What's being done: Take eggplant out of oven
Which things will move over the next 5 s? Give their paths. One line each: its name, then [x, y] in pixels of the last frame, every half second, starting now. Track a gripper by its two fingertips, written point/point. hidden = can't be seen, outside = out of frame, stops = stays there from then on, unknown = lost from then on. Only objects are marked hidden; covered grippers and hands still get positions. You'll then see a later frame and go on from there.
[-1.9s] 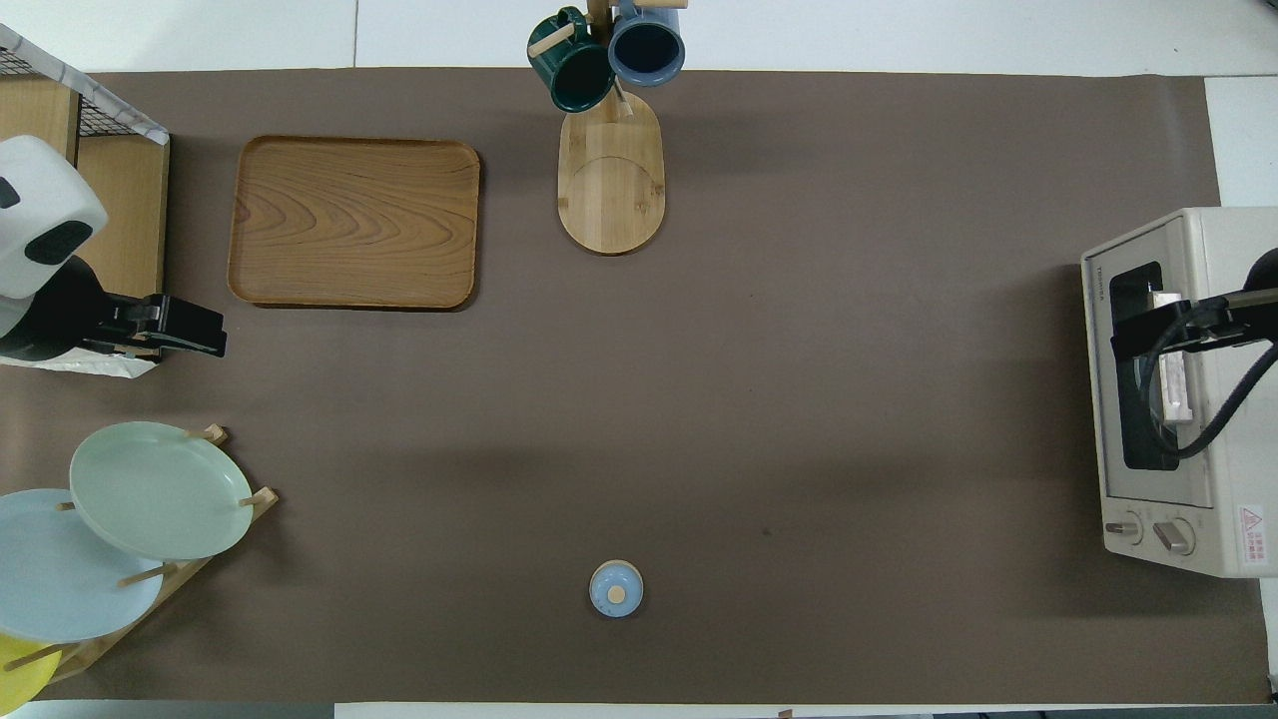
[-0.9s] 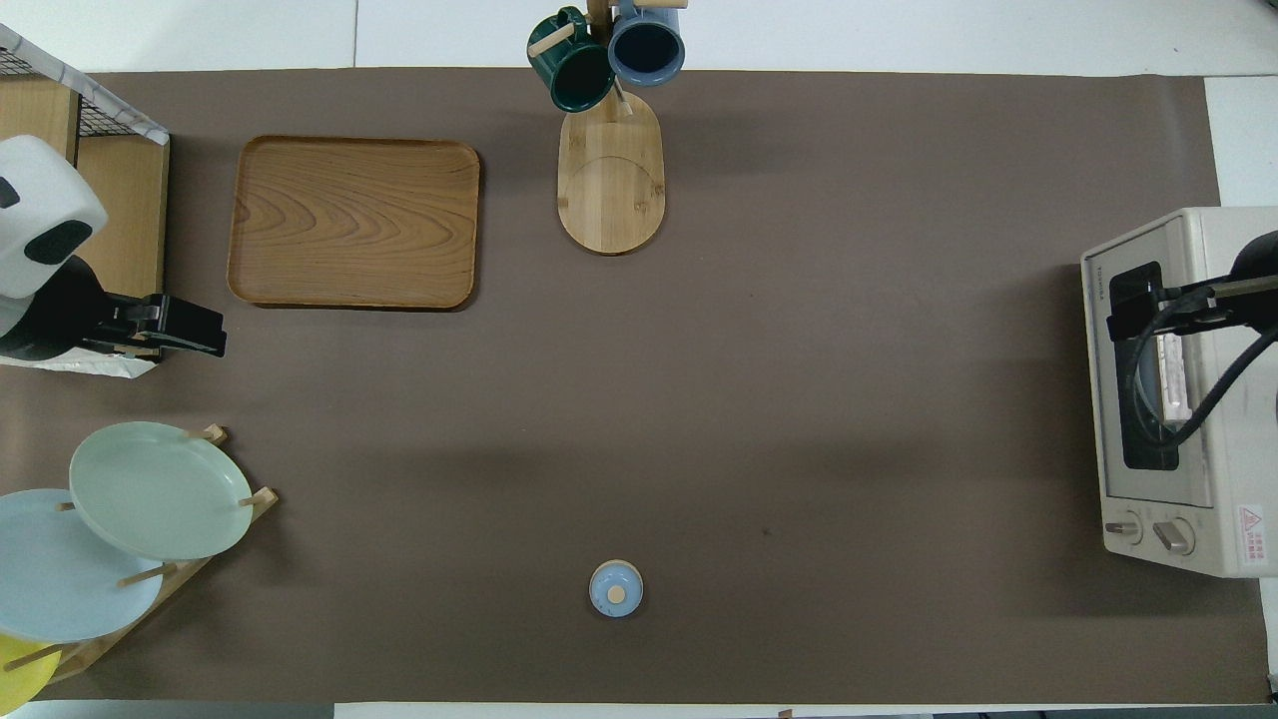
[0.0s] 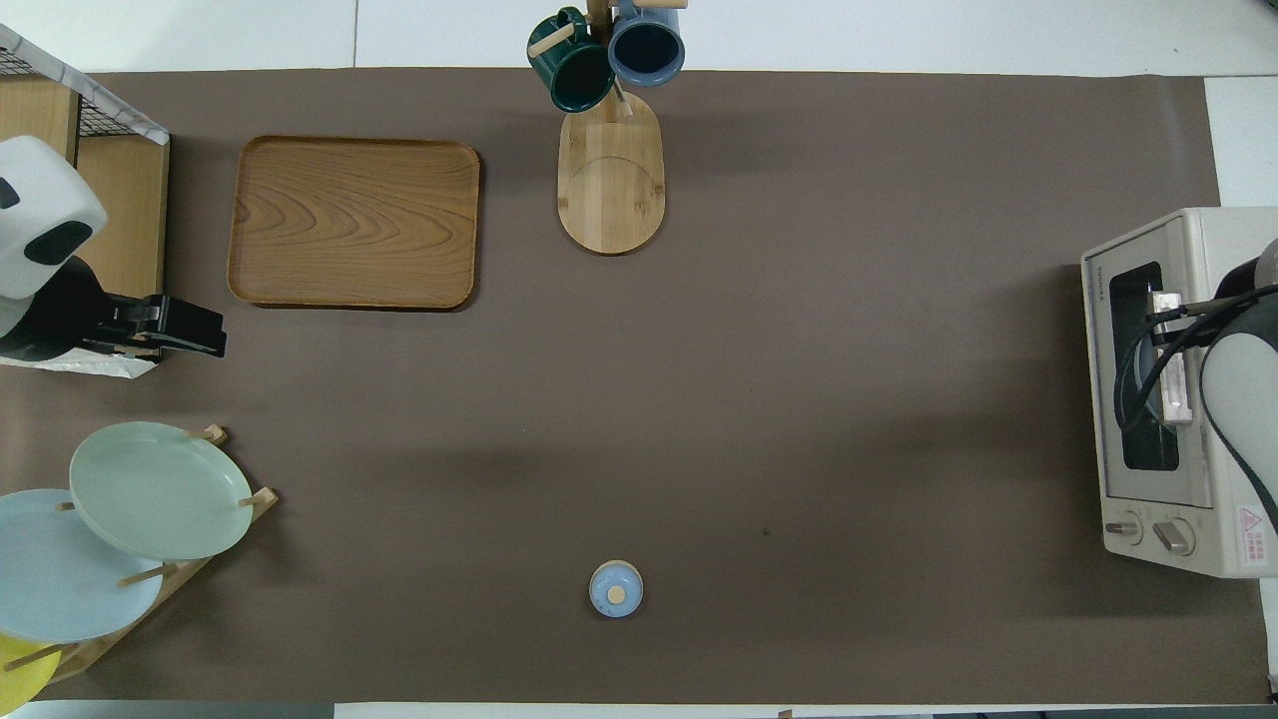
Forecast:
toaster oven door: [1146, 365] [1140, 366] [1109, 367] [1076, 369] [1045, 372] stops
robot's right gripper: [1173, 341]/[1172, 341] [1181, 349]/[1180, 349] [1134, 350]/[1133, 350] [1031, 351]/[1030, 351] [979, 352]/[979, 352] [960, 357]/[959, 357] [966, 336]/[961, 336] [1058, 322]/[991, 322] [1054, 345]/[1016, 344] [1064, 361]/[1027, 364] [1057, 368]/[1023, 373]

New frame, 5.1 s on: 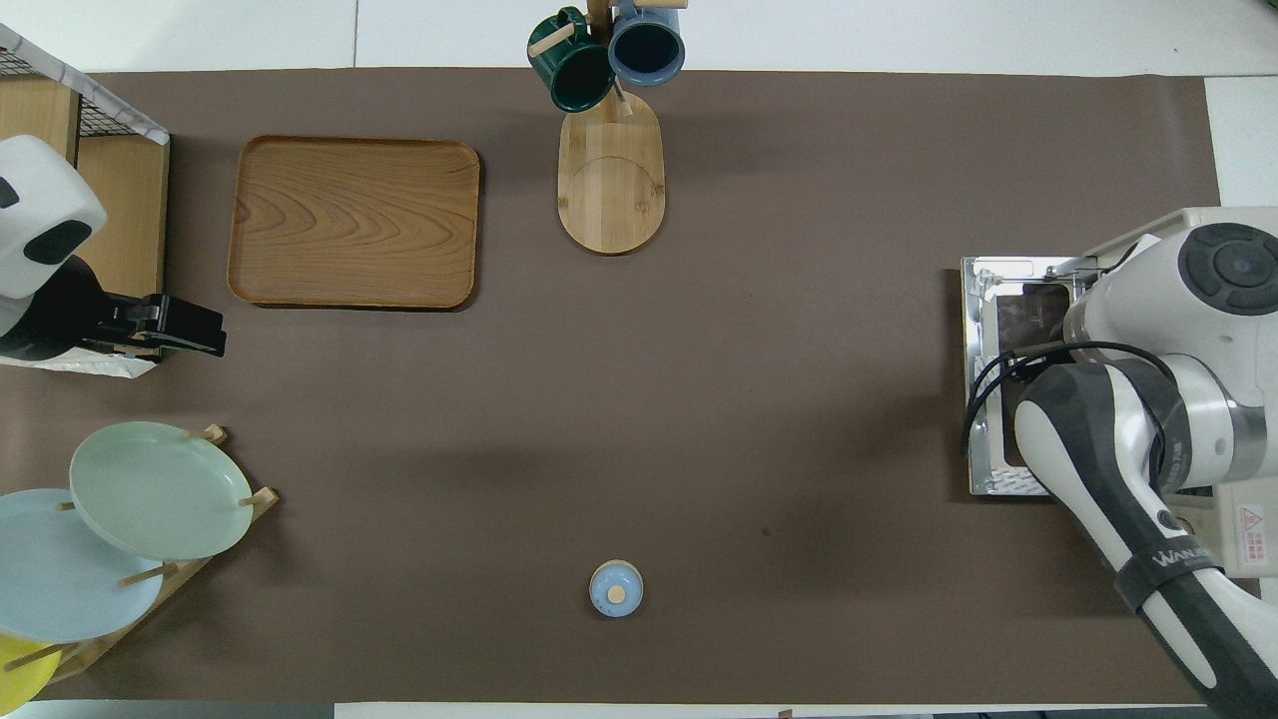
light blue plate: hidden hidden hidden [907, 346] [659, 408] [593, 396] stops
dark purple eggplant: hidden hidden hidden hidden [657, 419] [637, 405] [609, 429] stops
robot's left gripper: [212, 342]/[107, 340] [211, 341]/[106, 339] [209, 333]/[103, 332] [206, 320]/[99, 319] [180, 309]/[73, 311] [149, 295]/[42, 301] [149, 292]/[42, 299] [209, 305]/[106, 308] [419, 323]/[337, 367] [564, 349]/[535, 426] [598, 378]/[597, 450]
robot's right gripper: [1059, 370]/[1027, 374] [1045, 368]/[1044, 368] [992, 360]/[990, 361] [824, 361]/[823, 361] [571, 417]/[569, 416] [533, 400]/[521, 400] [586, 379]/[536, 380] [797, 322]/[789, 323] [885, 357]/[884, 357] [958, 363]/[958, 363] [954, 365]/[954, 365]

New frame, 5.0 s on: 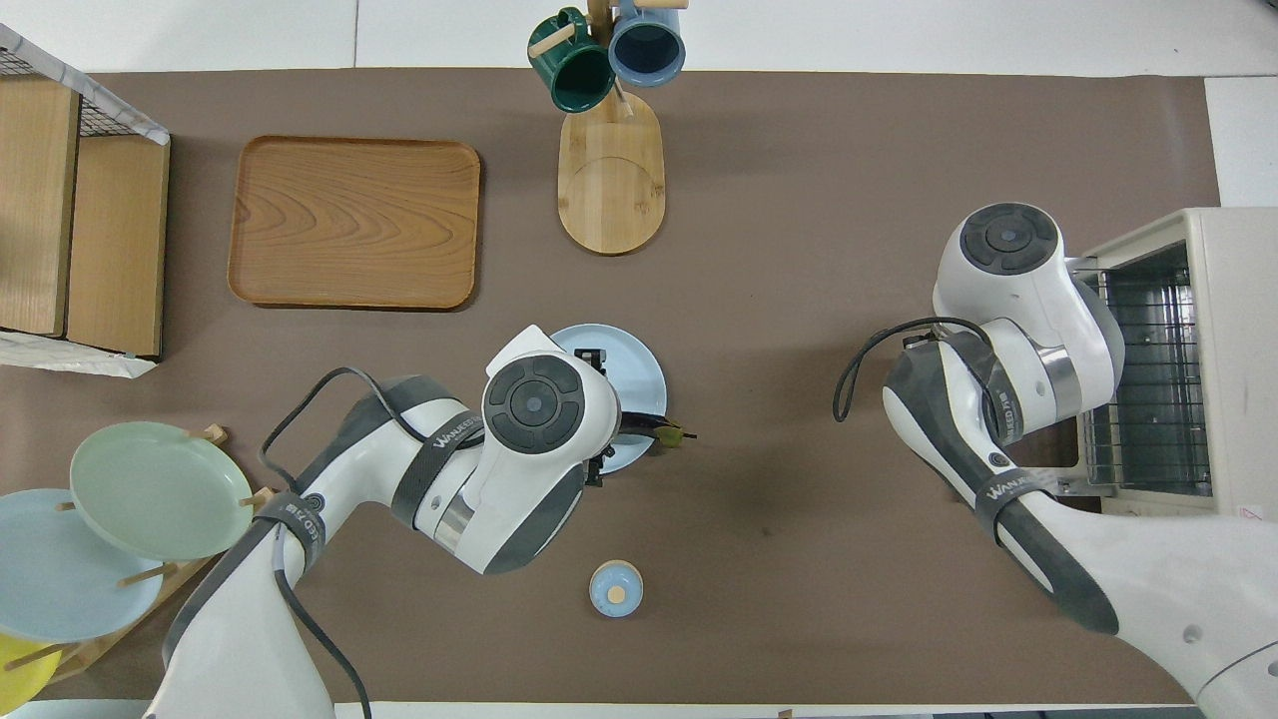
toaster oven door: [1036, 375] [1045, 373] [1085, 369] [1125, 366] [1144, 365] stops
dark purple eggplant: [609, 429] [608, 422] [592, 394] [576, 366] [474, 310] [379, 267] [370, 230] stops
robot's left gripper: [597, 376]/[594, 449] [601, 384]/[605, 451] [601, 402]/[603, 428] [578, 354]/[573, 381] [488, 291]/[468, 313] [384, 248]/[358, 259] [393, 204]/[368, 210] [391, 206]/[366, 210] [396, 206]/[342, 213] [322, 185]/[242, 198] [228, 224]/[123, 235]
robot's right gripper: [954, 365]/[954, 365] [971, 362]/[970, 362] [1073, 350]/[1072, 350] [1136, 348]/[1133, 349] [1170, 353]/[1160, 355] [1189, 366]/[1158, 373] [1235, 327]/[1132, 346] [1200, 323]/[1095, 347] [1206, 331]/[1099, 350] [1225, 333]/[1118, 343] [1222, 329]/[1115, 339]

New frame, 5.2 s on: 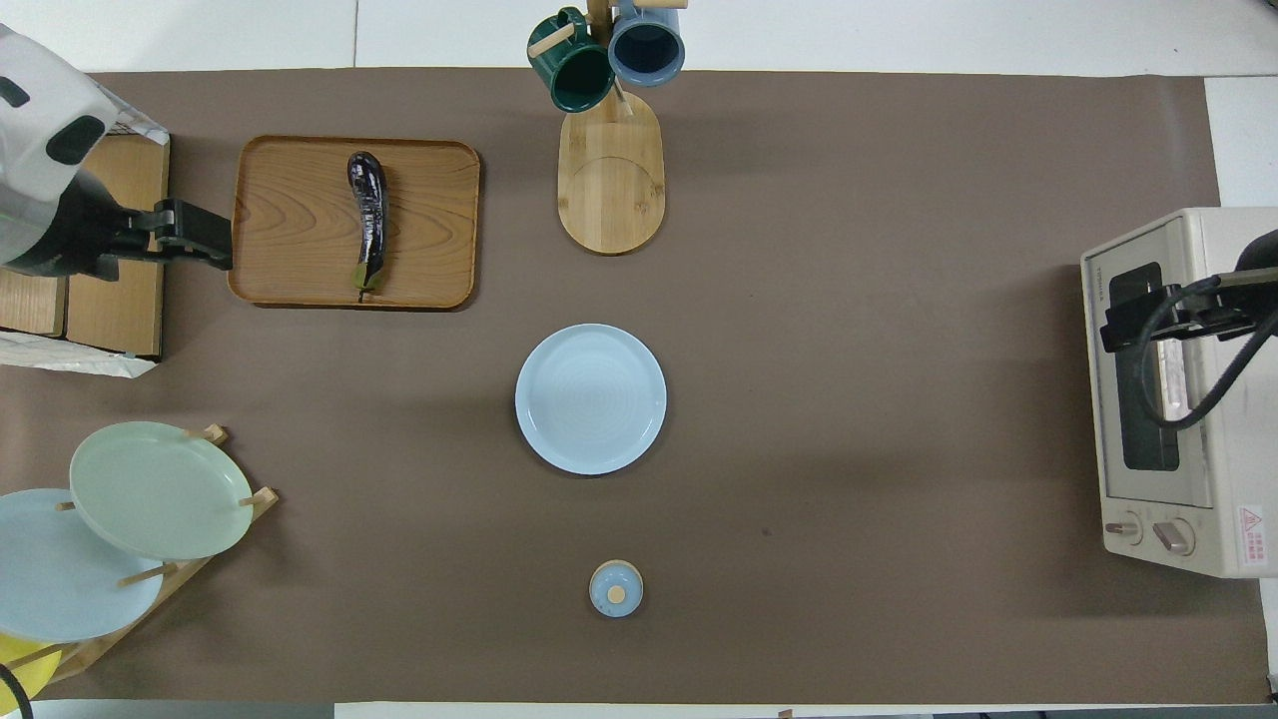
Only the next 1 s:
robot's left gripper: [219, 255]/[111, 266] [228, 335]/[120, 345] [211, 311]/[105, 327]

